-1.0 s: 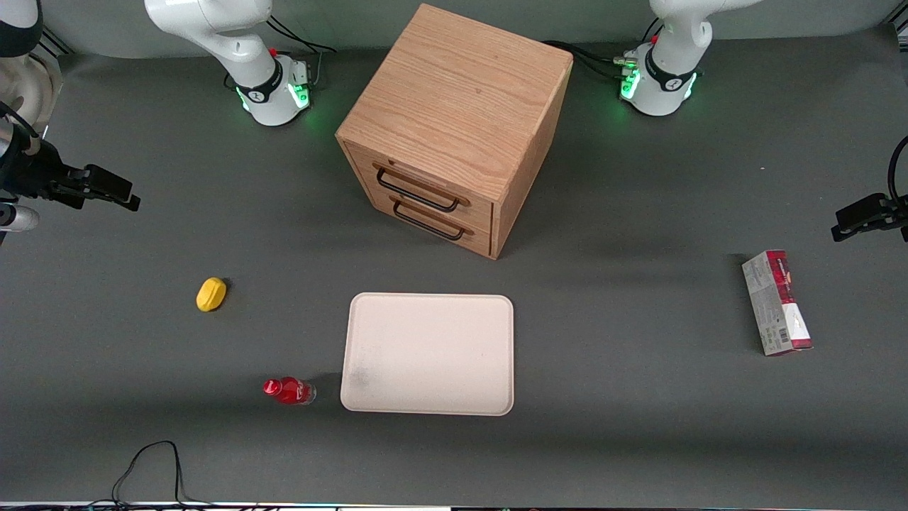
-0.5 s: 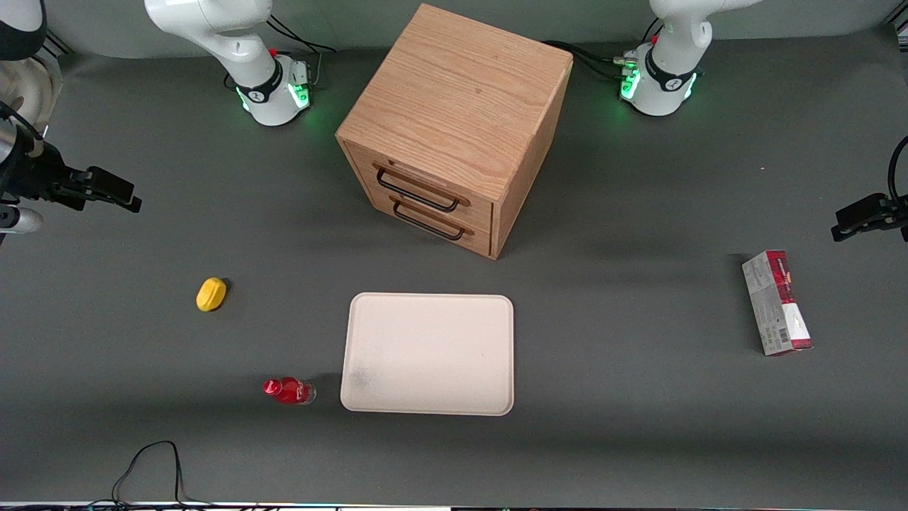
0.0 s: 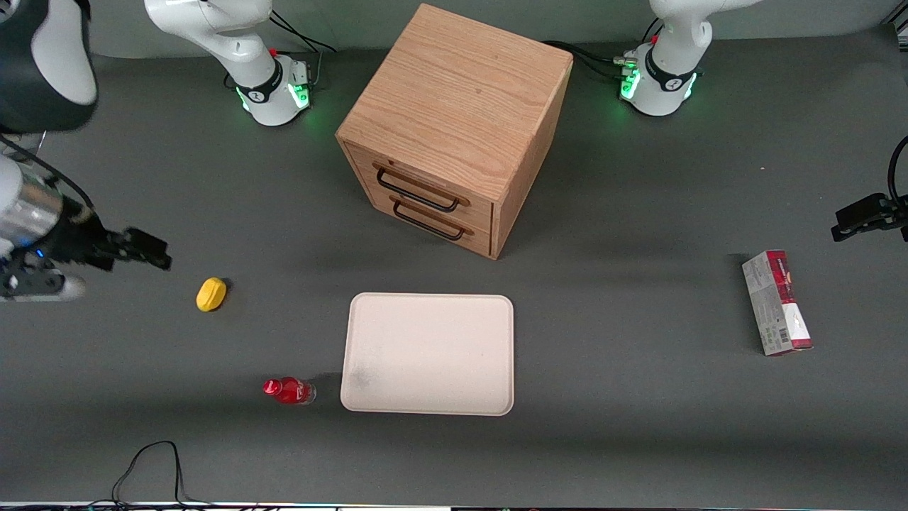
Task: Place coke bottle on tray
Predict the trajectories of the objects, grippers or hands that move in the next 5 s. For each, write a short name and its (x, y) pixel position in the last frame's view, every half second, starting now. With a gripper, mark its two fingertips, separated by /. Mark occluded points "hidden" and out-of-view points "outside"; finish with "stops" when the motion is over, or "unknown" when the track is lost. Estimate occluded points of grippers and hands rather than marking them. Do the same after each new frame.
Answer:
red coke bottle: (289, 390) (289, 390) (289, 390) (289, 390) (292, 392) (303, 374) (313, 356) (329, 359) (347, 371) (356, 378) (357, 378)
gripper: (115, 265)/(168, 264) (193, 353)/(241, 349) (242, 384)/(286, 378) (260, 392)/(294, 387) (271, 391)/(286, 390) (246, 376)/(262, 375) (268, 339)/(286, 341) (325, 361)/(340, 363) (338, 370)/(353, 372) (334, 373)/(357, 376) (307, 373)/(352, 379)

